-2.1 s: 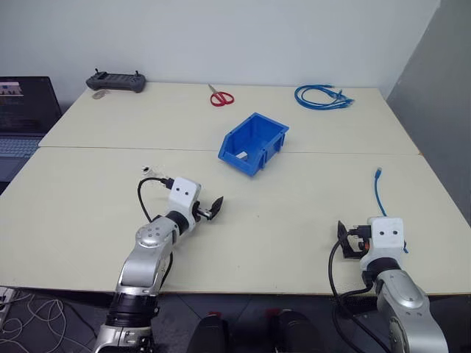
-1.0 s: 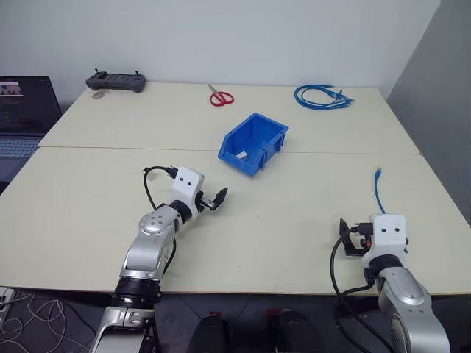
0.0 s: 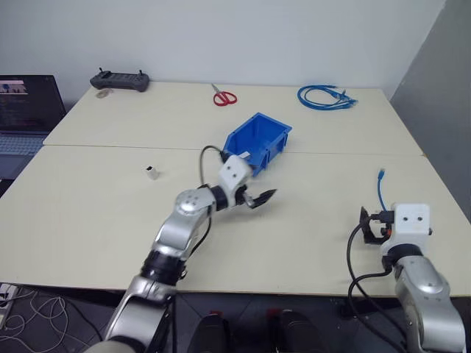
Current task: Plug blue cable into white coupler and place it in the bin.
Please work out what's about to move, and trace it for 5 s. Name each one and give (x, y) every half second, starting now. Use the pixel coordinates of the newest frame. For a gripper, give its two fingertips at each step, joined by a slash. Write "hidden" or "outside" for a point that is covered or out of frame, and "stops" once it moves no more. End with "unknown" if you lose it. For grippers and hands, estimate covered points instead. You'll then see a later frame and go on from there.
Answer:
short blue network cable: (386, 213) (384, 211) (376, 210) (365, 209) (331, 211) (265, 225) (266, 225) (265, 221) (281, 204) (297, 188) (306, 181)
white coupler: (152, 173) (148, 174) (145, 176) (142, 178) (140, 178) (150, 174) (146, 176) (138, 179) stops
left gripper: (253, 167)/(277, 190) (313, 167)/(323, 198) (303, 170)/(313, 200) (289, 174)/(299, 203) (244, 194)/(259, 220) (198, 216)/(221, 235) (213, 195)/(223, 220) (228, 210)/(223, 234) (245, 210)/(242, 227) (261, 210)/(261, 219) (271, 209)/(271, 213)
right gripper: (362, 206)/(408, 207) (369, 190)/(404, 181) (359, 194)/(381, 193) (351, 197)/(362, 195) (318, 206)/(321, 203) (256, 226)/(257, 220) (279, 229)/(283, 216) (297, 235)/(304, 224) (285, 224)/(291, 215) (274, 213)/(279, 207) (267, 207)/(271, 202)

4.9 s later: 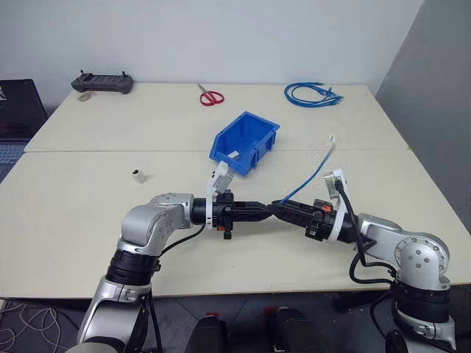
short blue network cable: (308, 180) (301, 182) (301, 177) (302, 171) (307, 171) (302, 176) (302, 175) (303, 173) (306, 165) (311, 160) (316, 157)
left gripper: (272, 210)/(272, 213) (268, 206)/(268, 210) (267, 200)/(267, 205) (268, 195)/(268, 200) (273, 197)/(273, 201) (273, 200)/(273, 204) (274, 200)/(274, 203) (271, 204)/(272, 210) (234, 216)/(244, 229) (135, 196)/(177, 191) (136, 190)/(172, 176)
right gripper: (267, 207)/(272, 201) (264, 209)/(268, 204) (263, 205)/(267, 201) (263, 199)/(267, 196) (277, 188)/(280, 185) (272, 186)/(274, 184) (267, 193)/(270, 190) (269, 191)/(272, 189) (273, 183)/(276, 181) (279, 177)/(282, 175) (283, 176)/(286, 174)

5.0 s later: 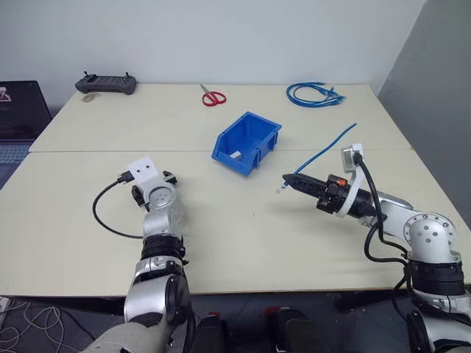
short blue network cable: (316, 157) (324, 156) (326, 155) (321, 154) (308, 157) (295, 160) (286, 162) (277, 163) (268, 163) (276, 168) (283, 171)
white coupler: hidden hidden hidden (247, 209) (254, 214) (262, 220) (265, 223) (265, 224) stops
left gripper: (136, 190)/(172, 176) (143, 184)/(162, 176) (199, 190)/(211, 192) (247, 204)/(253, 215) (255, 210)/(261, 222) (263, 217)/(268, 230) (266, 219)/(271, 233) (266, 220)/(271, 233) (266, 221)/(271, 234) (266, 222)/(271, 236) (266, 221)/(272, 238)
right gripper: (283, 176)/(286, 174) (288, 176)/(291, 174) (288, 178)/(291, 176) (284, 183)/(287, 180) (275, 194)/(278, 191) (266, 206)/(269, 201) (262, 211)/(264, 206) (259, 213)/(261, 208) (256, 215)/(257, 209) (258, 219)/(259, 213) (260, 220)/(261, 214)

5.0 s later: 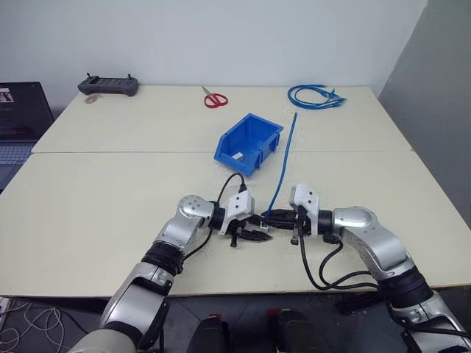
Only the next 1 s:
short blue network cable: (283, 171) (299, 83) (285, 104)
white coupler: (263, 227) (256, 133) (254, 154)
left gripper: (266, 221)/(272, 238) (213, 146)/(239, 165) (199, 151)/(230, 163)
right gripper: (260, 220)/(261, 214) (260, 117)/(262, 113) (267, 120)/(291, 115)

